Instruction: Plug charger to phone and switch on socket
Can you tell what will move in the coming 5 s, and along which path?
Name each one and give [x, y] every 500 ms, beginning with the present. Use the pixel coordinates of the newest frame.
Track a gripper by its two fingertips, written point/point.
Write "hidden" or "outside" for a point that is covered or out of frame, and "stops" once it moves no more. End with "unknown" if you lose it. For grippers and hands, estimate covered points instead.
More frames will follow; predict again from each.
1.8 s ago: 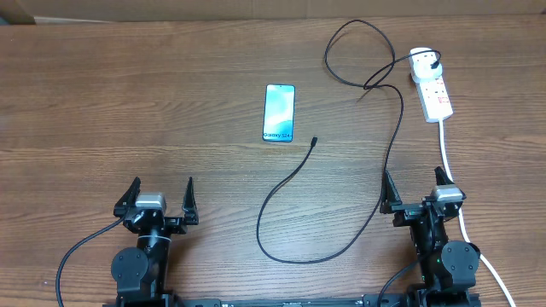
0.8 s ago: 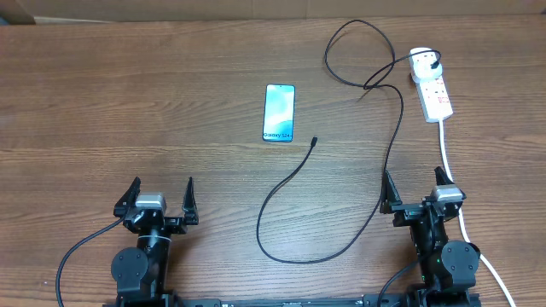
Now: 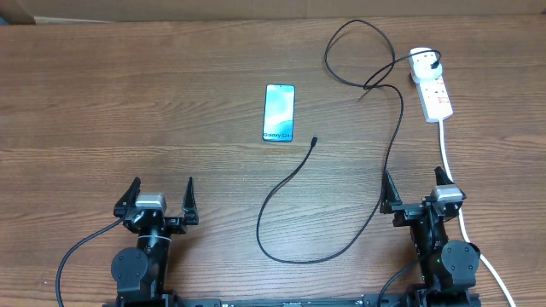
robot's left gripper: [140, 179]/[187, 180] [140, 179]/[187, 180] [140, 179]/[187, 180] [139, 178]/[187, 179] [192, 175]/[229, 202] [187, 179]/[226, 220] [157, 154]/[205, 173] [189, 142]/[223, 148] [194, 140]/[242, 136] [227, 146]/[275, 140] [232, 109]/[279, 102]

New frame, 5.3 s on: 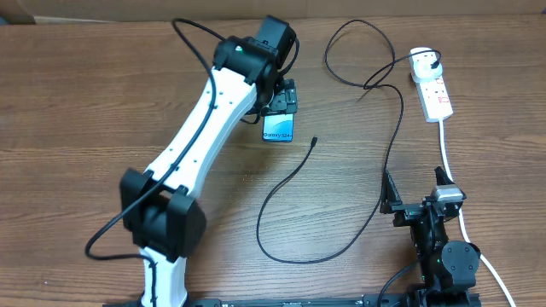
robot's left gripper: [242, 111]/[285, 105] [254, 111]/[293, 106] [257, 118]/[294, 114] [260, 116]/[297, 114] [260, 117]/[296, 116] [260, 117]/[296, 116] [262, 116]/[294, 115] [265, 116]/[293, 116] stops

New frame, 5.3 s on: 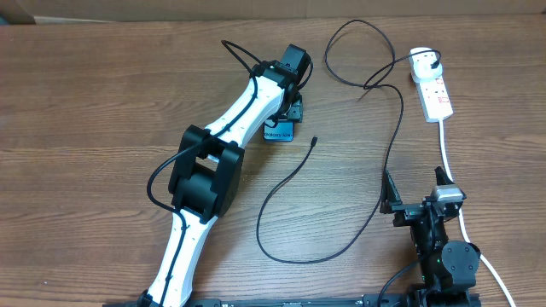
blue-screen Galaxy smartphone: [279, 113] [279, 113] [279, 113] [281, 116] [288, 121] [293, 113] [298, 101] [298, 91] [289, 86] [278, 81] [273, 78]
robot's left gripper: [267, 116]/[292, 115] [267, 116]/[292, 116] [267, 116]/[291, 116] [269, 120]/[292, 120] [278, 126]/[301, 123] [282, 123]/[302, 113] [286, 116]/[302, 102] [292, 101]/[300, 81] [284, 98]/[289, 73] [276, 93]/[279, 67] [272, 89]/[274, 63]

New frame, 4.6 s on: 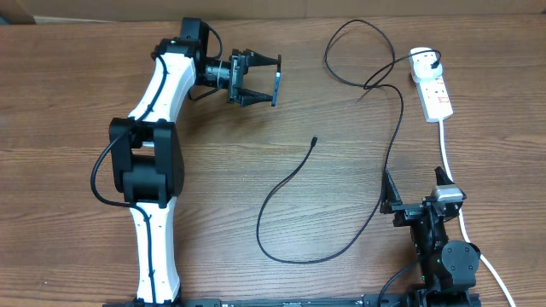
blue-screen Galaxy smartphone: [276, 80] [272, 78] [266, 75] [267, 75] [267, 75] [267, 76] [267, 77] [272, 79] [282, 86] [293, 92] [301, 97]
robot's left gripper: [275, 92]/[278, 66] [270, 89]/[272, 62] [267, 87]/[268, 60] [267, 87]/[268, 60] [267, 87]/[268, 60] [266, 88]/[268, 62] [265, 89]/[268, 63] [271, 90]/[274, 64] [287, 98]/[293, 73] [290, 104]/[299, 80] [299, 110]/[310, 87]
robot's right gripper: [389, 173]/[436, 169] [364, 186]/[406, 166] [347, 217]/[377, 177] [351, 195]/[378, 154] [348, 183]/[353, 133] [347, 113]/[353, 84] [343, 79]/[350, 77] [304, 82]/[341, 94] [309, 93]/[348, 105] [288, 108]/[326, 117] [294, 106]/[325, 115]

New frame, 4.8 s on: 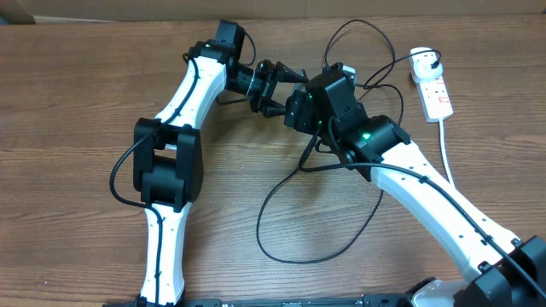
blue-screen Galaxy smartphone: [299, 96] [304, 99] [305, 100] hidden hidden hidden hidden hidden hidden hidden [318, 97]
robot's left gripper: [297, 108]/[307, 85] [301, 111]/[312, 89] [303, 113]/[315, 91] [304, 113]/[315, 91] [306, 113]/[317, 90] [306, 113]/[317, 90] [306, 113]/[317, 90] [306, 113]/[317, 90] [306, 113]/[317, 90] [304, 114]/[321, 85] [280, 98]/[299, 68]
robot's right gripper: [292, 104]/[326, 114] [297, 108]/[324, 116] [296, 109]/[320, 116] [302, 104]/[322, 111] [304, 103]/[319, 108] [306, 104]/[316, 107] [309, 104]/[316, 106] [311, 105]/[315, 106] [314, 106]/[315, 106] [315, 107]/[315, 107] [320, 107]/[320, 107]

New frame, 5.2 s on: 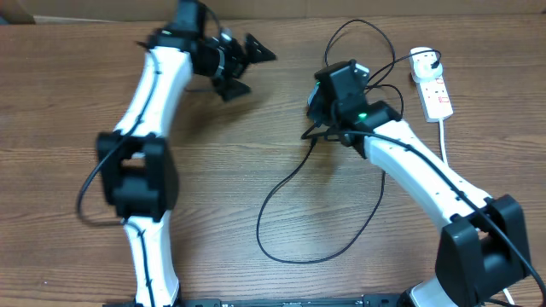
blue-screen Galaxy smartphone: [318, 97] [306, 81] [292, 70] [286, 64] [281, 59] [275, 62] [270, 65] stops
robot's left gripper: [251, 87]/[273, 58] [160, 65]/[206, 43] [137, 125]/[185, 100] [210, 90]/[242, 70] [259, 78]/[276, 46] [271, 75]/[278, 47] [272, 72]/[276, 50] [271, 69]/[274, 51] [271, 68]/[273, 53] stops
robot's right gripper: [326, 104]/[326, 104] [327, 78]/[327, 78] [309, 74]/[309, 74] [307, 70]/[307, 70] [296, 66]/[296, 66] [293, 67]/[293, 67] [284, 69]/[284, 69] stops

